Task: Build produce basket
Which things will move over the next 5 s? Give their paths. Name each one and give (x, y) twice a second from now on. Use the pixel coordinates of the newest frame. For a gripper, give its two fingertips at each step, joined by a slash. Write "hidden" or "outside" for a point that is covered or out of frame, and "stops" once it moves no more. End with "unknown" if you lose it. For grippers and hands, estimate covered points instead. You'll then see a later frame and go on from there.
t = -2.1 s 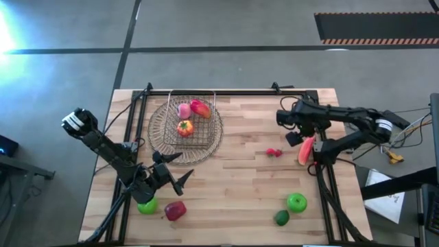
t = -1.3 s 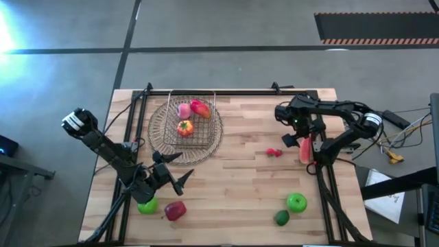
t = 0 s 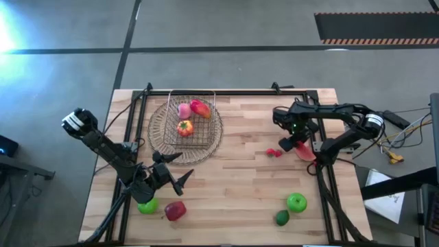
watermelon slice: (304, 150) (263, 133) (223, 117) (204, 116) (200, 127) stops
robot's left gripper: (183, 154)/(193, 169) (183, 154)/(193, 169) (183, 154)/(193, 169) (181, 156)/(191, 171) (181, 157)/(190, 173) (181, 157)/(190, 173) (181, 157)/(190, 173) (180, 157)/(189, 174) (180, 157)/(189, 174) (183, 152)/(193, 167) (197, 150)/(206, 167)
robot's right gripper: (295, 145)/(298, 143) (270, 131)/(272, 128) (221, 106)/(222, 102) (196, 118)/(195, 114) (201, 130)/(199, 127) (202, 130)/(197, 124) (206, 117)/(202, 111) (223, 124)/(222, 120) (236, 162)/(236, 161) (237, 189)/(237, 188) (231, 196)/(230, 195)

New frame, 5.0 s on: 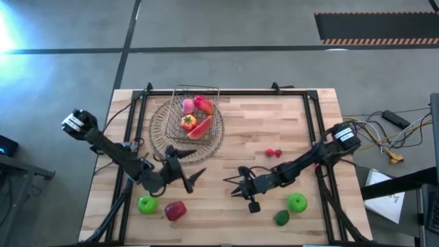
green apple: (147, 204) (147, 204) (147, 204) (148, 203) (149, 203) (149, 204) (149, 205) (150, 206) (150, 206) (150, 203) (161, 185)
robot's left gripper: (197, 150)/(206, 167) (197, 176)/(205, 193) (164, 186)/(177, 198) (133, 204)/(148, 213) (135, 197)/(145, 203) (142, 201)/(149, 206) (142, 202)/(147, 205) (144, 204)/(148, 207) (144, 204)/(148, 207) (147, 205)/(147, 205) (154, 189)/(154, 189)
robot's right gripper: (231, 196)/(230, 195) (224, 199)/(224, 198) (225, 204)/(225, 203) stops

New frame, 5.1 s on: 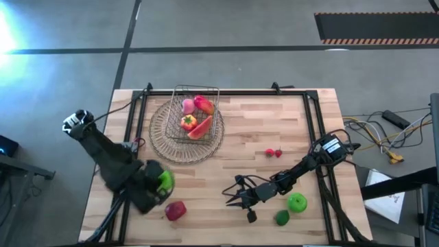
green apple: (163, 181) (184, 124) (182, 128) (184, 133) stops
robot's left gripper: (161, 180)/(161, 180) (180, 120)/(180, 120) (177, 127)/(177, 127) (181, 133)/(182, 133) (184, 132)/(185, 134) (180, 123)/(185, 128) (204, 148)/(207, 157) (221, 174)/(222, 183) (225, 176)/(226, 186) stops
robot's right gripper: (226, 204)/(226, 203) (227, 205)/(226, 204) (227, 207)/(227, 205) (228, 207)/(227, 206) (228, 207)/(227, 206) (231, 197)/(231, 196) (263, 191)/(263, 189) (299, 197)/(299, 197) (300, 203)/(299, 197) (299, 205)/(298, 202) (298, 210)/(297, 205)

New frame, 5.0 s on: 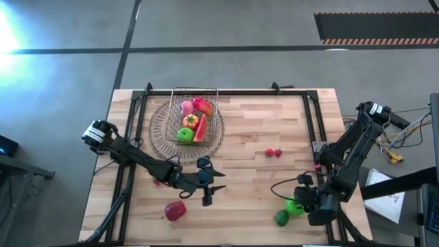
green apple: (295, 206) (294, 205) (272, 193) (234, 160) (218, 137) (202, 113) (201, 113) (203, 117) stops
robot's left gripper: (225, 176)/(226, 185) (225, 176)/(226, 185) (214, 175)/(215, 184) (199, 173)/(201, 180) (199, 171)/(202, 178) (198, 175)/(201, 182) (196, 175)/(198, 183) (195, 174)/(198, 182) (195, 174)/(198, 182) (195, 175)/(197, 183) (193, 177)/(195, 185)
robot's right gripper: (298, 210)/(297, 205) (295, 208)/(295, 207) (275, 192)/(275, 192) (232, 151)/(232, 151) (203, 111)/(203, 111) (200, 104)/(200, 104) (202, 109)/(202, 109) (204, 113)/(204, 113) (203, 113)/(203, 111) (206, 113)/(206, 109) (233, 141)/(233, 141)

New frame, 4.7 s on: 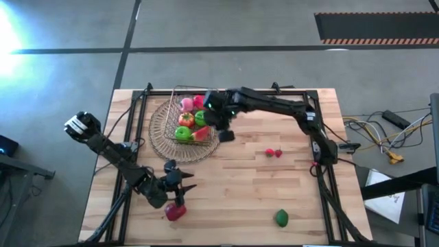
dark red apple: (175, 211) (175, 211) (175, 211) (175, 211) (175, 211) (175, 211) (175, 210) (175, 208) (174, 198) (189, 148) (188, 121)
robot's left gripper: (194, 176)/(196, 185) (192, 174)/(195, 182) (193, 166)/(196, 173) (178, 179)/(181, 185) (170, 198)/(173, 205) (158, 222)/(162, 229) (166, 215)/(170, 222) (166, 215)/(167, 216) (166, 202)/(166, 203) (180, 151)/(180, 151) (180, 123)/(180, 123)
robot's right gripper: (216, 127)/(215, 124) (247, 147)/(247, 147) (264, 177)/(264, 177) (253, 194)/(253, 194) (246, 199)/(246, 199) stops

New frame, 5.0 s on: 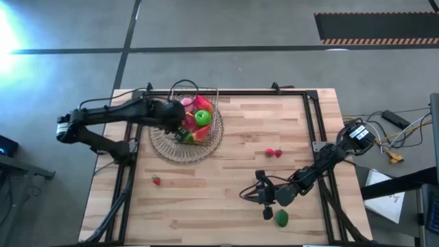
watermelon slice: (201, 133) (202, 133) (204, 133) (205, 133) (207, 133) (210, 132) (210, 132) (208, 133) stops
dark red apple: (188, 121) (191, 125) (194, 128) (197, 131) stops
robot's left gripper: (180, 123)/(180, 123) (185, 128)/(185, 129) (190, 132)/(190, 133) (192, 135)/(192, 135) (194, 135)/(194, 135) (197, 130)/(199, 132) (198, 119)/(201, 123) (201, 122)/(201, 122) (199, 120)/(199, 120) (202, 129)/(202, 129) (220, 176)/(220, 176)
robot's right gripper: (244, 197)/(244, 197) (244, 197)/(244, 197) (244, 197)/(244, 197) (244, 197)/(244, 197) (244, 197)/(244, 197) (244, 197)/(244, 197) (244, 197)/(244, 197) (244, 197)/(244, 197) (244, 197)/(244, 197) (247, 180)/(247, 180) (274, 165)/(274, 165)

